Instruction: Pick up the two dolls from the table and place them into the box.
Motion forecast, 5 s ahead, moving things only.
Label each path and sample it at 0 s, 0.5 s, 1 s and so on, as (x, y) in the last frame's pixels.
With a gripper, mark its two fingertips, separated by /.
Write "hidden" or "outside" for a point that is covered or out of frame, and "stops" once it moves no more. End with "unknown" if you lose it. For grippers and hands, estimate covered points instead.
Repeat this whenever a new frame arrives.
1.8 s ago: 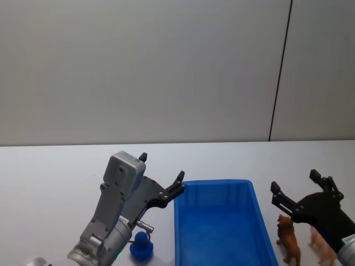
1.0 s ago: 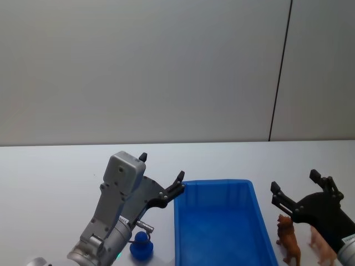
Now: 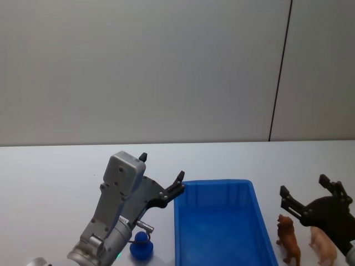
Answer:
pink toy pig: (323, 243) (323, 243) (323, 243) (323, 243) (321, 236) (312, 223) (279, 204) (237, 214) (192, 256) stops
robot's right gripper: (283, 190)/(320, 179) (300, 204)/(337, 194) (310, 226)/(346, 217) (309, 241)/(339, 233) (314, 246)/(328, 243) (308, 224)/(321, 220) (277, 200)/(290, 194) (233, 204)/(247, 195) (217, 209)/(244, 192) (239, 206)/(271, 190) (274, 216)/(308, 203)

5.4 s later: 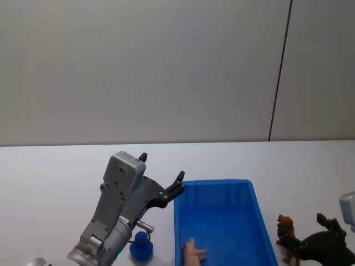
brown toy lion: (288, 239) (288, 239) (288, 239) (274, 220) (260, 201) (246, 182) (238, 201) (231, 220) (225, 235) stops
robot's left gripper: (144, 156)/(180, 174) (144, 156)/(180, 174) (144, 156)/(180, 174) (144, 156)/(180, 174) (144, 156)/(180, 174) (144, 156)/(180, 174) (144, 156)/(180, 174) (144, 156)/(180, 174) (144, 156)/(180, 174) (137, 165)/(173, 182) (127, 186)/(162, 201)
robot's right gripper: (282, 229)/(316, 218) (276, 246)/(308, 234) (277, 252)/(297, 244) (286, 239)/(295, 235) (276, 208)/(286, 204) (241, 195)/(252, 189) (226, 193)/(249, 181) (246, 189)/(279, 177) (267, 191)/(301, 181) (273, 192)/(308, 183) (275, 192)/(310, 184)

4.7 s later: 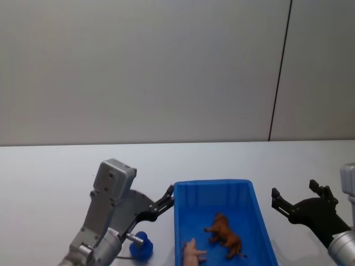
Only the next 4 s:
round blue toy: (141, 247) (141, 247) (141, 247) (141, 247) (141, 246) (142, 237) (152, 210) (176, 190) (203, 227)
robot's left gripper: (133, 173)/(169, 189) (125, 194)/(160, 208) (126, 210)/(159, 224) (129, 223)/(157, 235) (133, 231)/(146, 237) (136, 227)/(143, 230) (148, 201)/(152, 203) (175, 177)/(178, 179) (202, 166)/(214, 176)

